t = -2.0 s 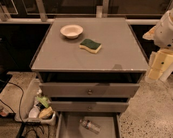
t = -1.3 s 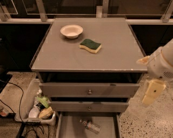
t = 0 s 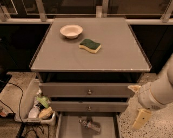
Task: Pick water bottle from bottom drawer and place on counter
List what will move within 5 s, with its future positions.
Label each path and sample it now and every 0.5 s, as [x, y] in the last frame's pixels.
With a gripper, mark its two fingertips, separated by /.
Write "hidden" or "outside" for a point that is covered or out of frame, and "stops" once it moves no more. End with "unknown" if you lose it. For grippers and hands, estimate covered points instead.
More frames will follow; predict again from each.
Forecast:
robot gripper with yellow fingers: [128, 87]/[134, 128] [122, 98]/[123, 135] [119, 104]/[117, 137] [117, 107]/[113, 137] [115, 107]/[109, 137] [112, 112]/[105, 137] [109, 118]/[102, 137] [108, 118]/[101, 137] [105, 118]/[97, 137] [101, 118]/[93, 137] [98, 118]/[90, 137]

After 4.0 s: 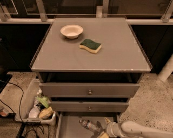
clear plastic water bottle: [91, 126] [91, 126] [91, 126] [91, 126] [91, 126] [90, 127] [90, 126] [90, 126] [94, 126] [99, 126] [106, 123]
robot gripper with yellow fingers: [105, 118]/[97, 137] [101, 118]/[93, 137] [98, 118]/[90, 137] [96, 118]/[87, 137] [94, 119]/[86, 136] [91, 122]/[88, 132] [91, 123]/[88, 131] [92, 123]/[89, 130] [96, 123]/[93, 131] [101, 122]/[98, 130] [107, 119]/[105, 128]

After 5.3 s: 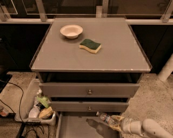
clear plastic water bottle: [109, 120] [114, 115] [119, 107] [122, 101] [122, 103] [126, 107] [133, 102] [140, 87] [140, 74] [137, 63] [133, 53]
robot gripper with yellow fingers: [111, 116]/[109, 126] [116, 111]/[114, 120] [120, 102]/[119, 113] [123, 95]/[122, 107] [124, 97]/[123, 109] [128, 100]/[128, 115] [134, 93]/[136, 112] [141, 77]/[142, 97] [142, 65]/[142, 84] [139, 55]/[138, 73] [136, 46]/[134, 61]

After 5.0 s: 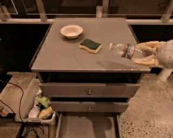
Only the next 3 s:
clear plastic water bottle: [133, 53] [130, 48] [125, 48] [118, 47] [116, 47] [116, 47] [115, 49]
robot gripper with yellow fingers: [136, 46]/[134, 61] [134, 42]/[129, 54] [129, 42]/[124, 53] [122, 41]/[117, 51] [120, 41]/[115, 50] [119, 41]/[115, 51] [118, 42]/[114, 55]

